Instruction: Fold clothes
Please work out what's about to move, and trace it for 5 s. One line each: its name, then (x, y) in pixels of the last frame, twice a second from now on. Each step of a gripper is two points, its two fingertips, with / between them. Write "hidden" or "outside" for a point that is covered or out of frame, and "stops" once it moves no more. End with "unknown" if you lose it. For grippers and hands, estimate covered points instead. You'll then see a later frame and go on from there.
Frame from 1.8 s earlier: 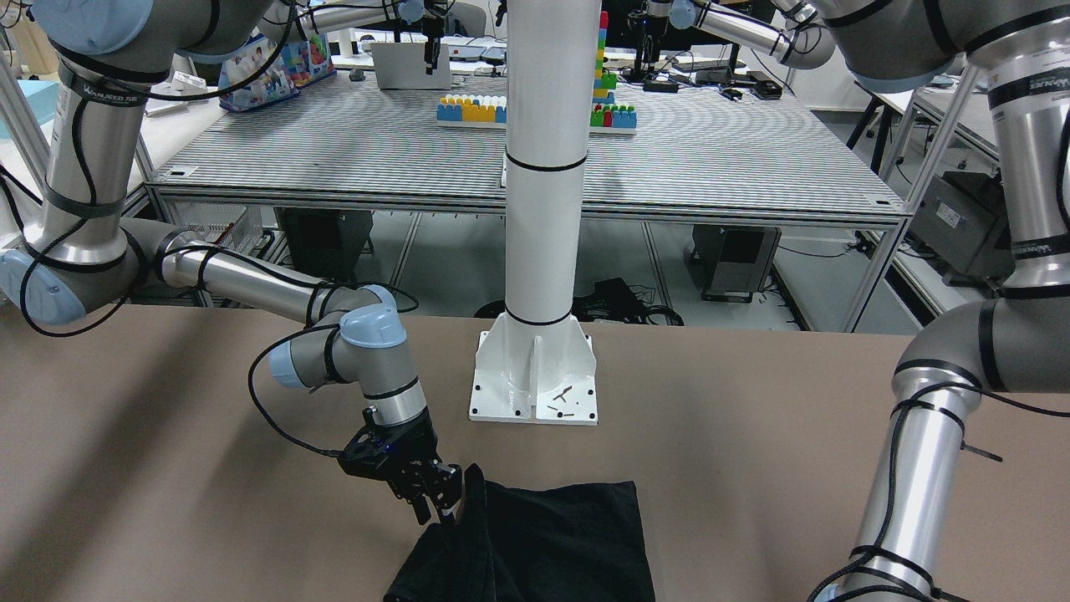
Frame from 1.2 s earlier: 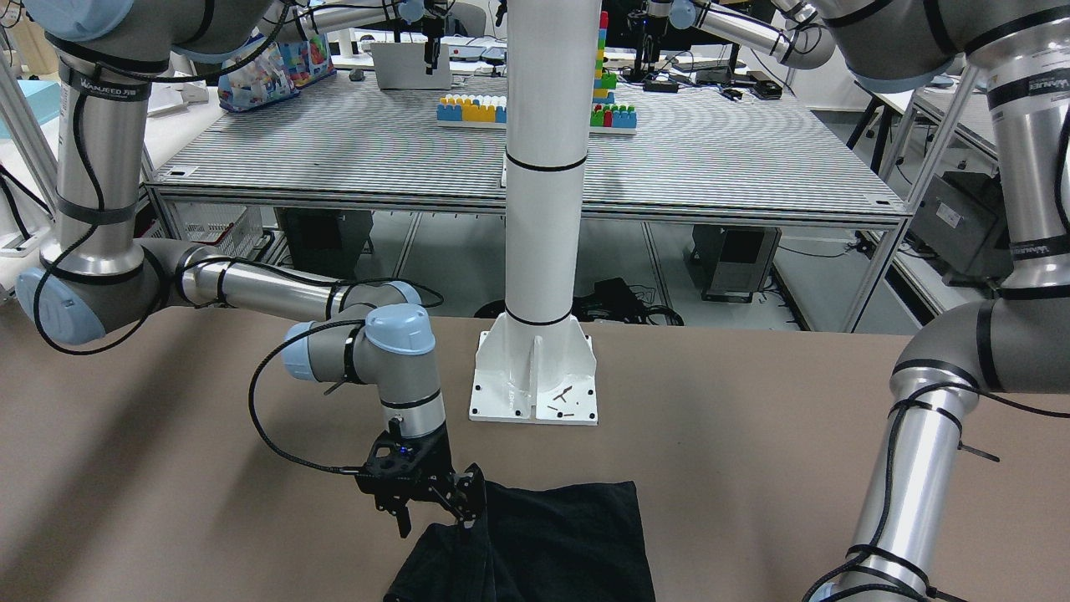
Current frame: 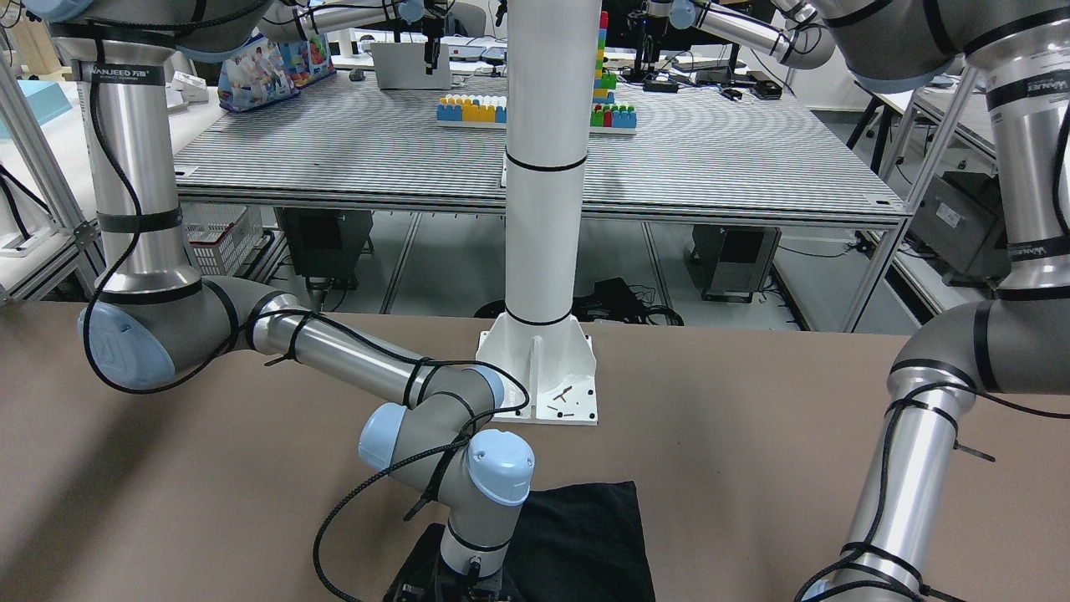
left gripper: outside outside outside outside outside outside outside outside (460, 538)/(498, 542) (460, 523)/(494, 525) (460, 502)/(488, 504)

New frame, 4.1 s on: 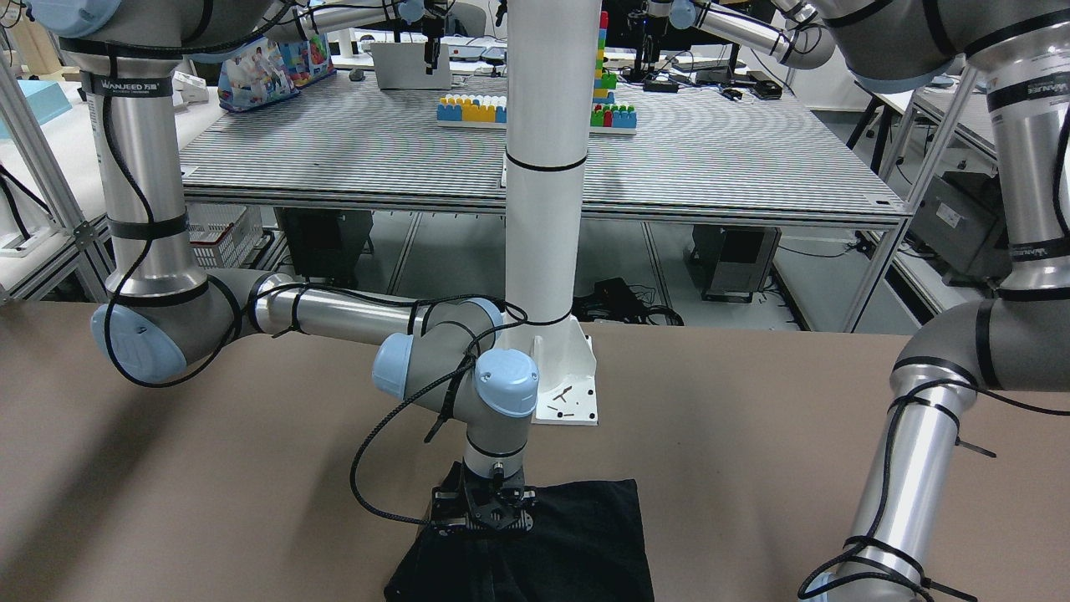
black garment: (532, 547) (532, 547) (532, 547) (532, 547) (532, 547) (525, 545) (506, 539) (497, 537) stops
left gripper: (460, 538)/(498, 542) (460, 518)/(492, 520) (460, 497)/(487, 498) (461, 484)/(480, 484) (462, 483)/(474, 483) (445, 480)/(453, 480) (410, 473)/(427, 473) (400, 479)/(430, 478) (403, 493)/(447, 491) (406, 507)/(463, 504) (404, 514)/(464, 511)

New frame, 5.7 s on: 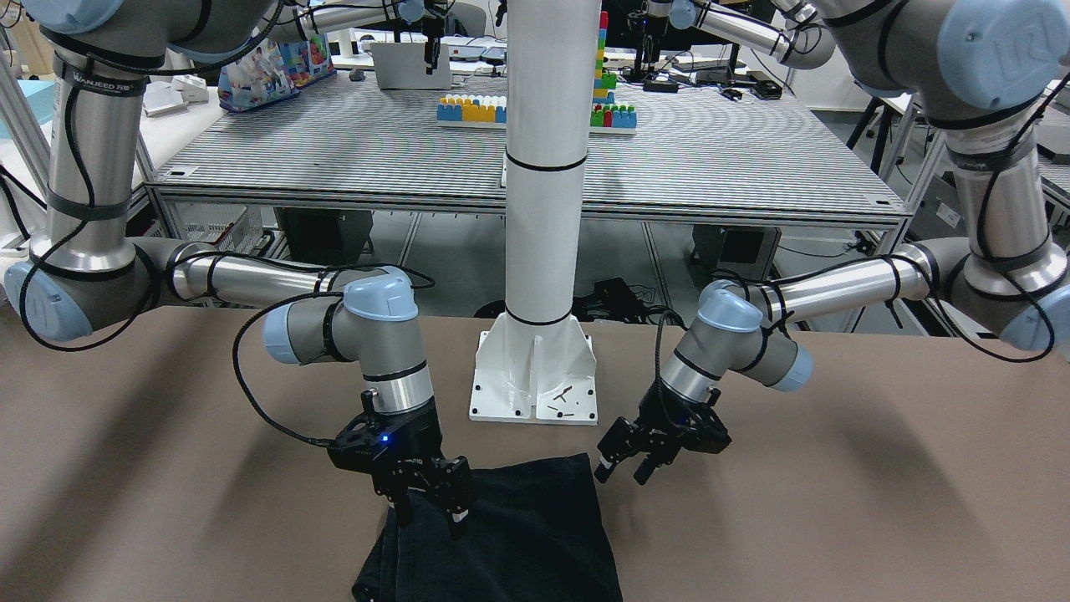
black garment: (497, 537) (497, 537) (497, 537) (497, 537) (500, 537) (510, 535) (512, 534) (512, 533) (512, 533) (512, 530) (512, 519)
left gripper: (401, 522)/(460, 518) (406, 521)/(463, 516) (410, 520)/(467, 514) (411, 520)/(467, 513) (411, 519)/(464, 511) (410, 513)/(462, 506) (402, 507)/(447, 503) (396, 502)/(432, 500) (404, 504)/(434, 500) (412, 497)/(438, 492) (423, 467)/(445, 464)
right gripper: (600, 478)/(639, 482) (585, 472)/(617, 477) (569, 465)/(596, 473) (569, 460)/(586, 467) (578, 455)/(586, 460) (588, 449)/(595, 454) (593, 450)/(599, 455) (595, 451)/(602, 456) (595, 451)/(602, 456) (595, 446)/(601, 451) (593, 426)/(600, 431)

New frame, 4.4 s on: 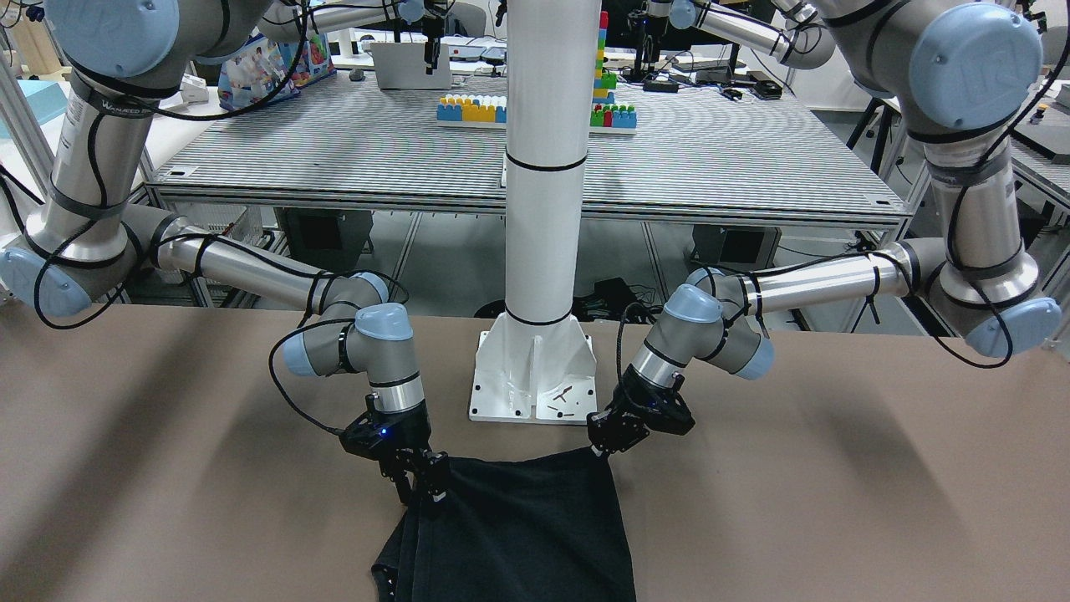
black garment: (512, 533) (512, 522) (513, 511) (513, 499) (512, 512) (510, 528) (517, 555) (523, 581) (527, 595) stops
left gripper: (410, 505)/(436, 500) (420, 476)/(443, 472) (430, 446)/(449, 443) (441, 417)/(456, 415) (424, 459)/(439, 457) (406, 503)/(421, 502) outside outside outside outside outside
right gripper: (595, 451)/(602, 456) (594, 431)/(600, 436) (592, 411)/(599, 416) (590, 391)/(597, 396) (605, 420)/(613, 425) (620, 451)/(630, 455) outside outside outside outside outside

